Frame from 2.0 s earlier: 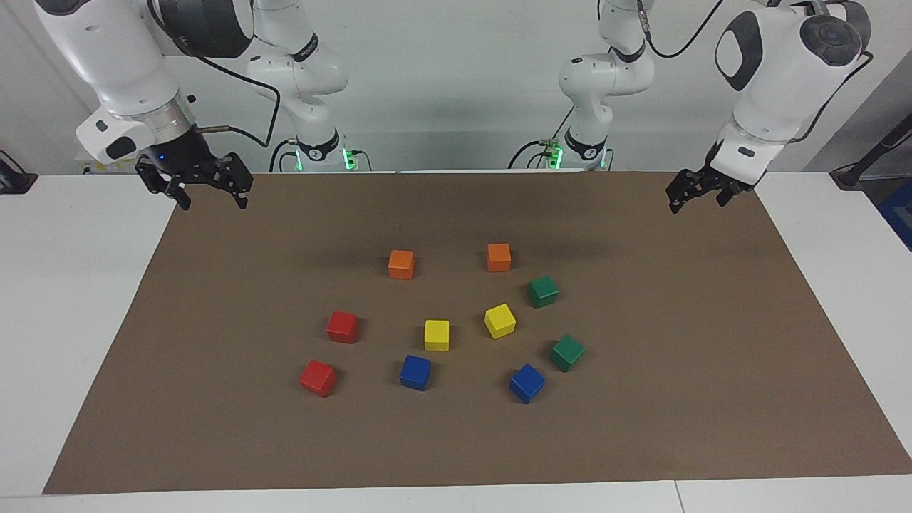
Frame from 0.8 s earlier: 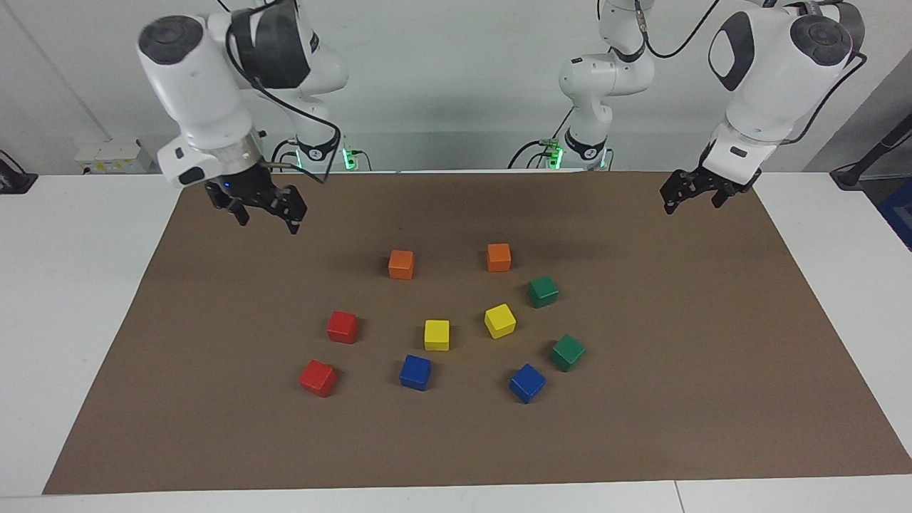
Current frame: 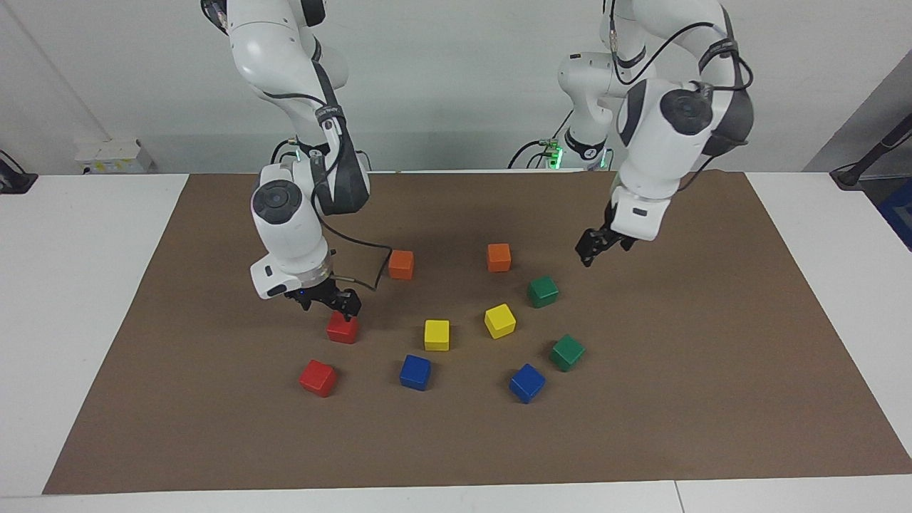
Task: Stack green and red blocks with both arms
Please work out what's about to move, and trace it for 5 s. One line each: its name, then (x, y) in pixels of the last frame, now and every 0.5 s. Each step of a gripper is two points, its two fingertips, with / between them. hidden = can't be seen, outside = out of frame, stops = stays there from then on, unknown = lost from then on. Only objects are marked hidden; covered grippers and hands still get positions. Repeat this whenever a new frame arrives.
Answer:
red block: (342, 326) (342, 328) (342, 328) (342, 328) (341, 328) (291, 321) (257, 324) (254, 331) (259, 333) (262, 332) hidden
green block: (543, 291) (543, 291) (543, 291) (543, 291) (587, 293) (662, 296) (685, 306) (679, 313) stops
robot's left gripper: (588, 263)/(624, 248) (542, 301)/(575, 288) (533, 301)/(565, 288) (526, 299)/(555, 287) (559, 295)/(578, 287) (667, 296)/(688, 291) (670, 312)/(691, 309) (665, 315)/(689, 312) (659, 318)/(695, 307) (583, 351)/(611, 328) (574, 364)/(599, 338)
robot's right gripper: (308, 307)/(346, 318) (320, 321)/(358, 330) (327, 321)/(365, 329) (328, 325)/(360, 332) (332, 329)/(354, 334) (291, 322)/(314, 325) (245, 326)/(269, 328) (243, 334)/(267, 335) (252, 318)/(294, 324) (278, 340)/(319, 350) (289, 364)/(329, 377)

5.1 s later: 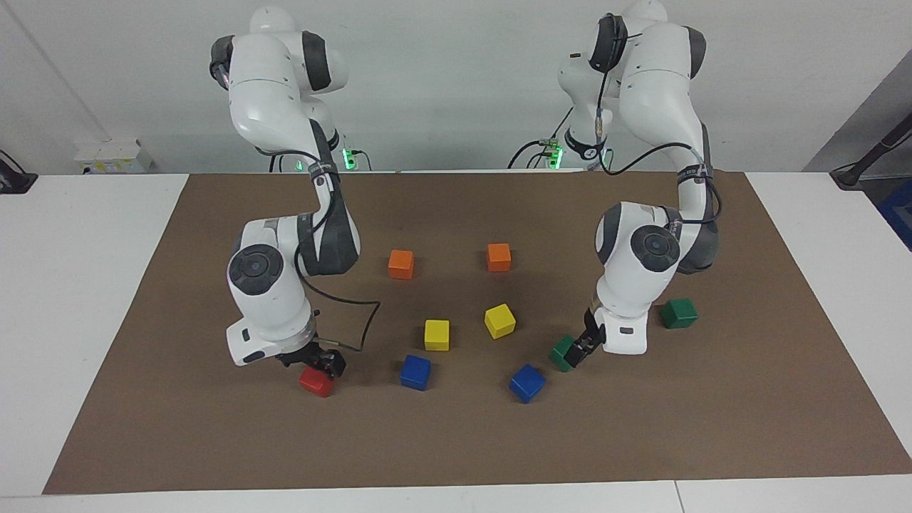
red block: (318, 378) (316, 379) (316, 379) (314, 378) (305, 368) (277, 329) (255, 322) stops
green block: (567, 352) (567, 353) (566, 353) (597, 336) (696, 284) (688, 296) stops
robot's left gripper: (572, 365)/(597, 340) (557, 367)/(582, 342) (557, 369)/(579, 346) (593, 339)/(612, 327) (684, 291)/(705, 286) (675, 301)/(697, 299) (677, 307)/(699, 305) (681, 308)/(702, 306) (680, 309)/(701, 307) (679, 309)/(701, 307) (678, 301)/(715, 297)
robot's right gripper: (289, 366)/(329, 379) (291, 377)/(331, 391) (294, 381)/(333, 396) (301, 381)/(333, 393) (301, 376)/(323, 384) (263, 332)/(289, 333) (249, 330)/(275, 328) (241, 330)/(266, 331) (245, 331)/(269, 332) (245, 333)/(269, 335) (237, 330)/(274, 334)

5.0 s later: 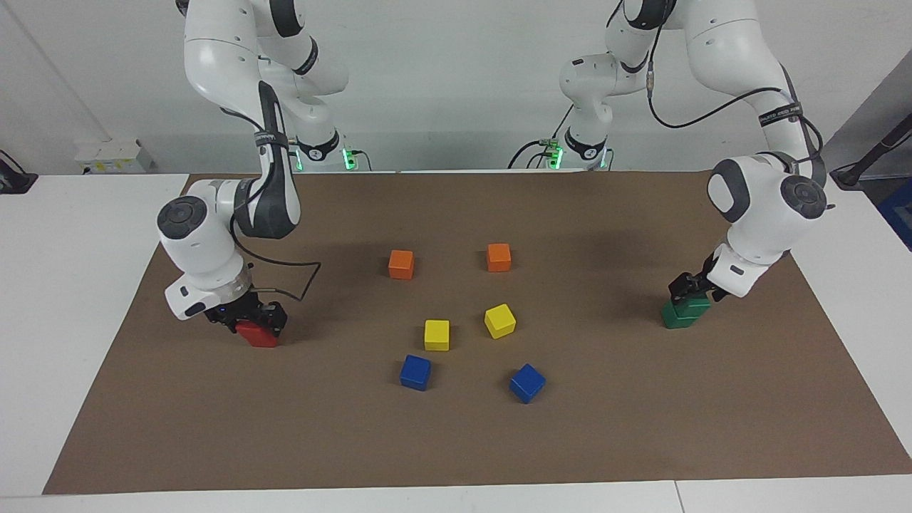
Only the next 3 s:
robot's left gripper: (677, 301)/(715, 297) (701, 259)/(741, 254) (700, 244)/(741, 237) (698, 216)/(740, 210) (689, 210)/(730, 205) stops
robot's right gripper: (237, 330)/(274, 334) (232, 327)/(274, 331) (206, 273)/(254, 277) (194, 212)/(246, 212) (192, 198)/(245, 197) stops

